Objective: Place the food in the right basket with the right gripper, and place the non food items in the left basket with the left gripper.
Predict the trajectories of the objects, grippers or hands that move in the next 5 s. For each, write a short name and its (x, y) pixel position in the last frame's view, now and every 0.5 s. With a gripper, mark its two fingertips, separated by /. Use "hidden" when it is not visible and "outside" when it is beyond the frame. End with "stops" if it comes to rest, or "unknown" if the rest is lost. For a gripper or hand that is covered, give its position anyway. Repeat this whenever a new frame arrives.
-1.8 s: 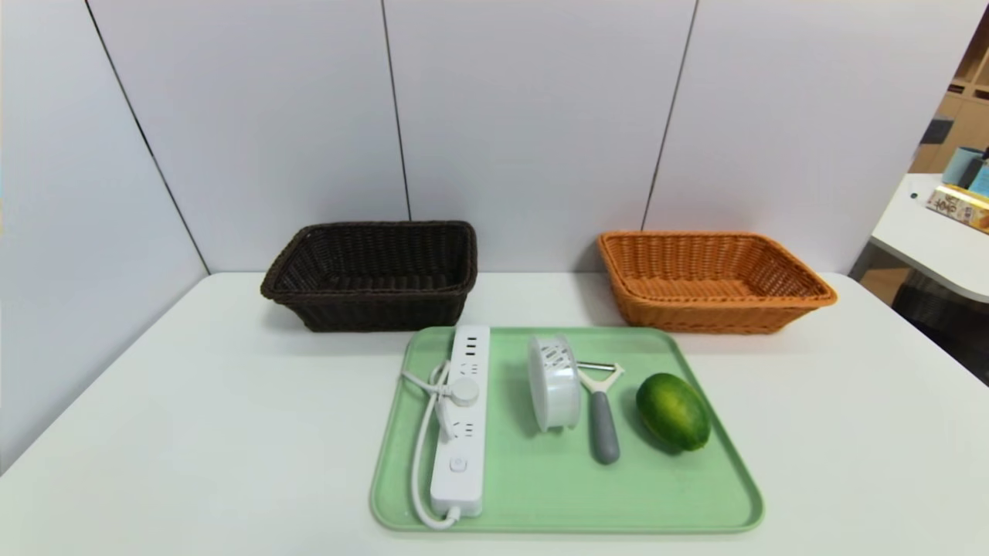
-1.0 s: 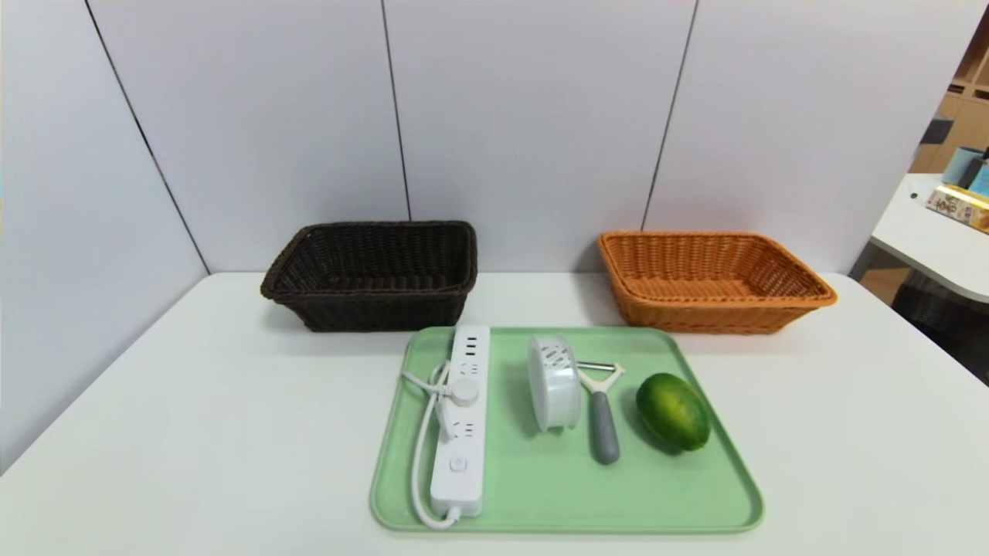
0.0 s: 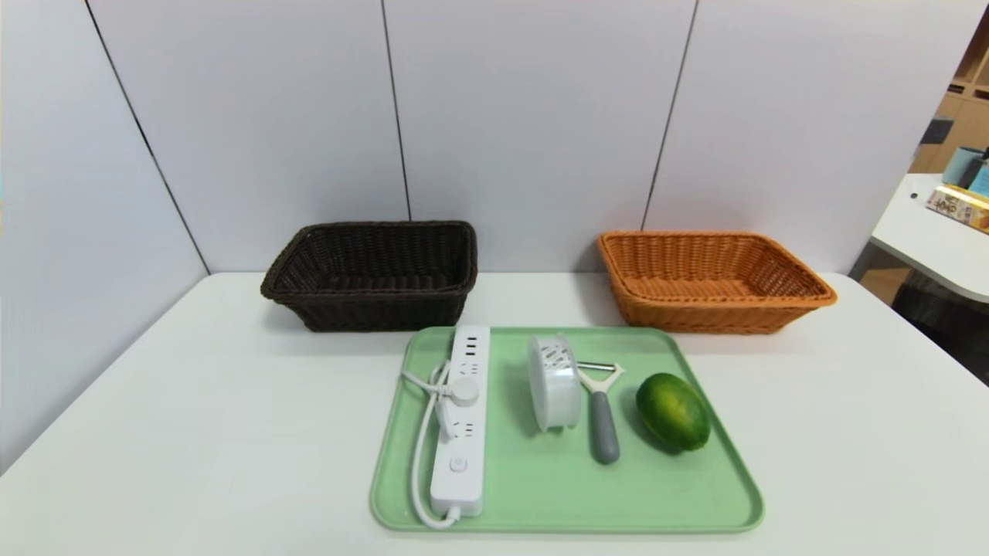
robot's left gripper: outside (23, 483)/(132, 495) (105, 435)/(199, 436) (251, 419)/(337, 414) (331, 399)/(418, 397) (372, 385)/(458, 386) (406, 386)/(491, 391) (416, 394)/(498, 403) (416, 408)/(496, 417) (424, 407)/(501, 415) (424, 408)/(500, 414)
robot's right gripper: outside (979, 499)/outside (900, 459)/(981, 429) (855, 446)/(937, 424) (807, 416)/(886, 393) (757, 389)/(830, 363) (728, 355)/(799, 330) (717, 345)/(786, 317) stops

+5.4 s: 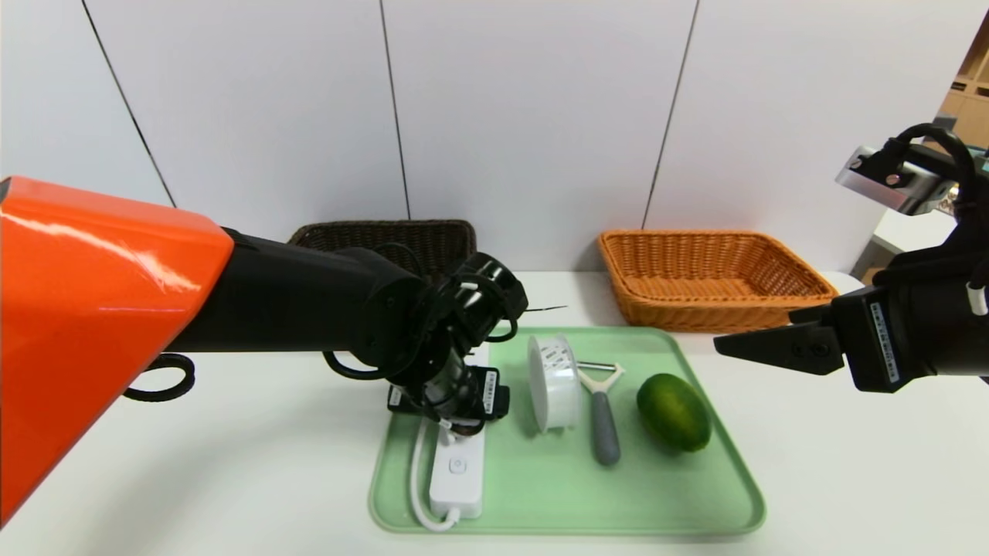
white power strip: (456, 423) (456, 423) (454, 421) (449, 420) (445, 419) (439, 417) (430, 412) (422, 406) (369, 361) (327, 316) (308, 270)
robot's left gripper: (421, 405)/(496, 412) (420, 401)/(494, 408) (428, 403)/(489, 410) (435, 404)/(480, 409) (431, 398)/(472, 402) (427, 386)/(469, 390) (420, 382)/(465, 387) (424, 385)/(471, 390) (375, 329)/(424, 342) (325, 281)/(359, 302) (312, 259)/(331, 286)
robot's right gripper: (724, 348)/(793, 319) (724, 348)/(792, 319) (725, 347)/(794, 318) (726, 348)/(793, 319) (729, 351)/(796, 321) (732, 351)/(799, 320) (733, 351)/(800, 321) (739, 352)/(806, 321) (748, 357)/(814, 325) stops

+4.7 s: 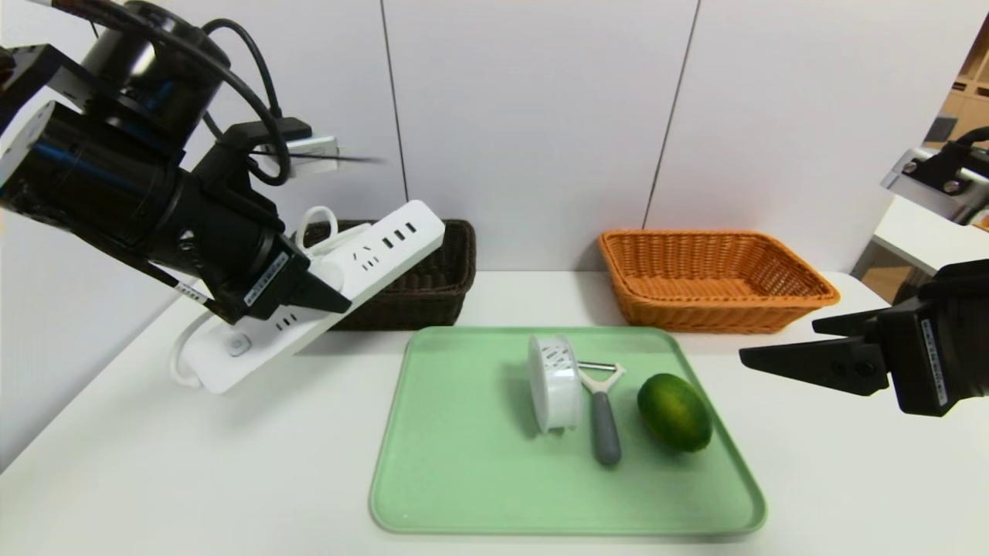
white power strip: (311, 297) (308, 249) (346, 224) (355, 231) (363, 243) (381, 272) (380, 275) (380, 275) (380, 275) (380, 275) hidden
robot's left gripper: (319, 276)/(345, 301) (310, 235)/(324, 263) (342, 212)/(353, 239) (350, 222)/(360, 247) (355, 225)/(364, 250) (355, 221)/(370, 257) (360, 187)/(388, 224) (386, 192)/(435, 211) (417, 236)/(490, 246) (440, 295)/(530, 306) (485, 336)/(578, 352)
robot's right gripper: (750, 360)/(817, 329) (750, 355)/(817, 324) (755, 359)/(823, 329) (756, 364)/(823, 334) (750, 366)/(818, 335) (749, 364)/(816, 334) (750, 363)/(818, 333) (751, 359)/(819, 330) (751, 359)/(819, 330) (772, 355)/(841, 328) (820, 361)/(885, 328)

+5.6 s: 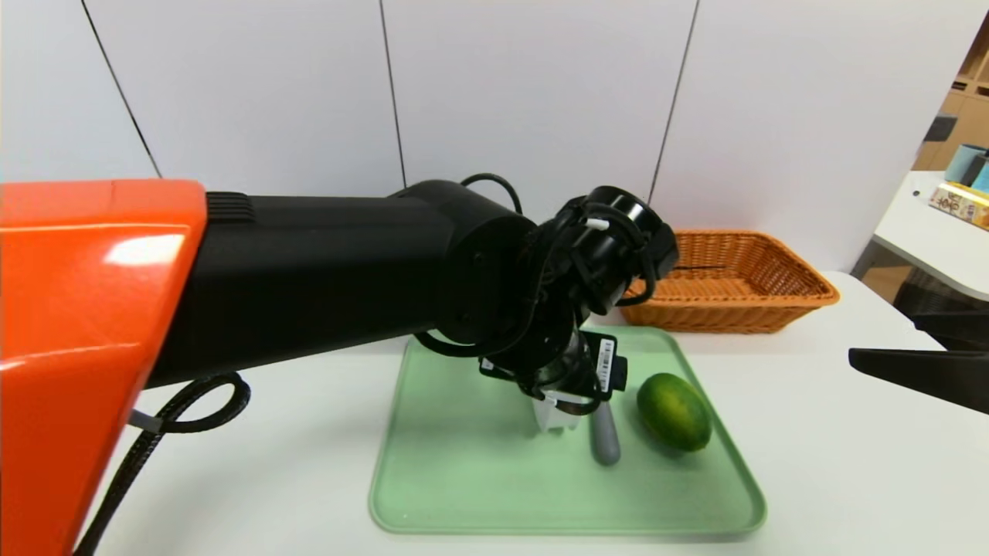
round white plastic container: (553, 383) (553, 383) (551, 382) (542, 375) (533, 348) (475, 294) (384, 222) (327, 195) (320, 225) (323, 255) (323, 255)
robot's left gripper: (514, 357)/(603, 375) (507, 366)/(589, 378) (509, 367)/(585, 370) (533, 367)/(558, 369) (524, 350)/(551, 351) (482, 283)/(511, 284) (365, 204)/(389, 206) (314, 187)/(335, 190) (310, 216)/(329, 219) (297, 218)/(337, 223) (296, 195)/(354, 203)
robot's right gripper: (855, 362)/(916, 325) (860, 371)/(921, 333) (860, 371)/(920, 333) (861, 371)/(921, 333) (861, 370)/(921, 332) (862, 370)/(922, 332) (862, 373)/(922, 335) (858, 380)/(918, 341) stops

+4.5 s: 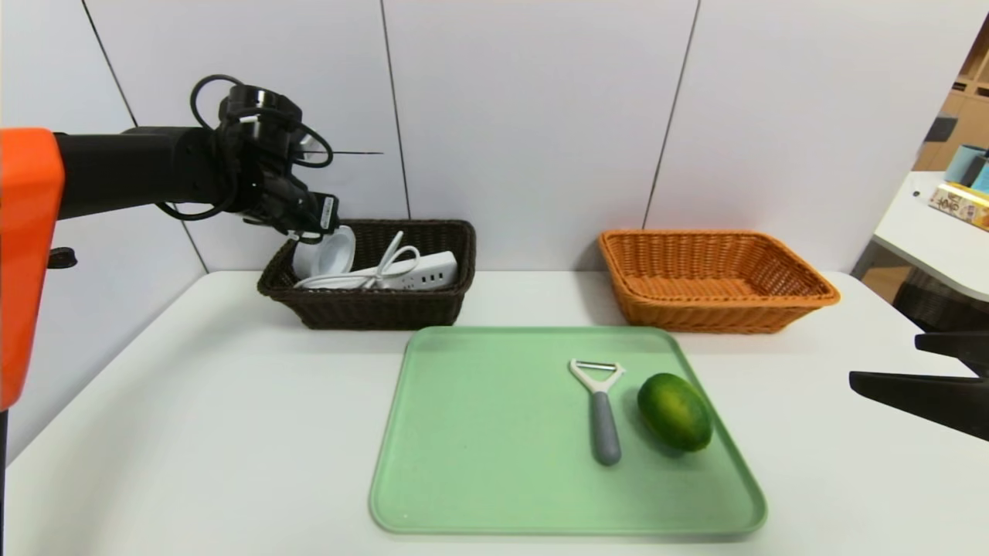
robot's left gripper: (298, 218)/(337, 223) (292, 195)/(350, 203) (389, 245)/(464, 249) (441, 322)/(527, 323) (487, 376)/(573, 385) (500, 381)/(583, 393) (531, 375)/(616, 390) (537, 385)/(618, 402) (538, 393)/(616, 412) stops

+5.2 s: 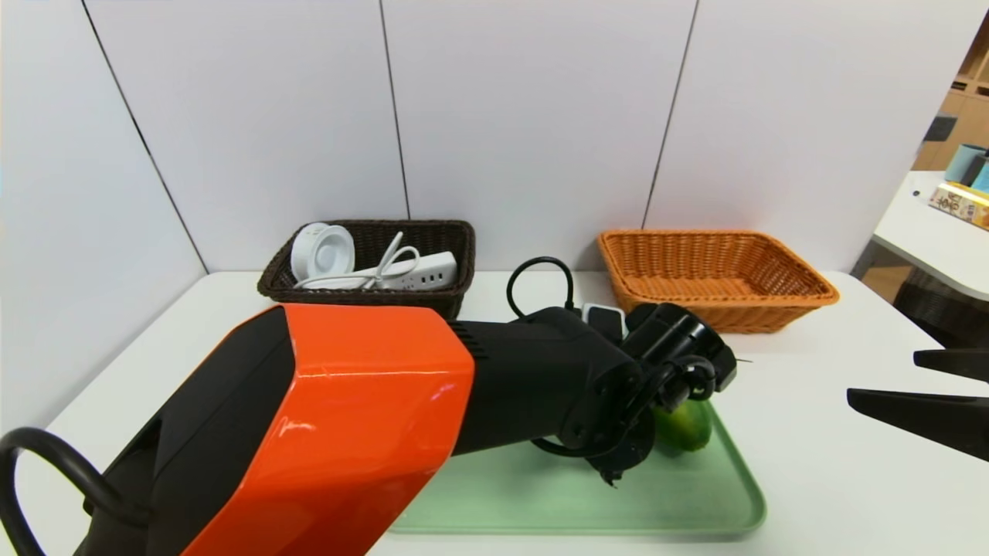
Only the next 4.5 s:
peeler with gray handle: hidden hidden hidden hidden hidden (448, 250) (433, 248) (405, 244) (388, 241) hidden
robot's left gripper: (542, 396)/(620, 415) (549, 399)/(612, 414) (575, 403)/(586, 406) (569, 389)/(579, 392) (531, 347)/(542, 350) (464, 274)/(474, 278) (396, 231)/(405, 235) (370, 220)/(374, 226) (376, 250)/(378, 257) (374, 244)/(386, 270)

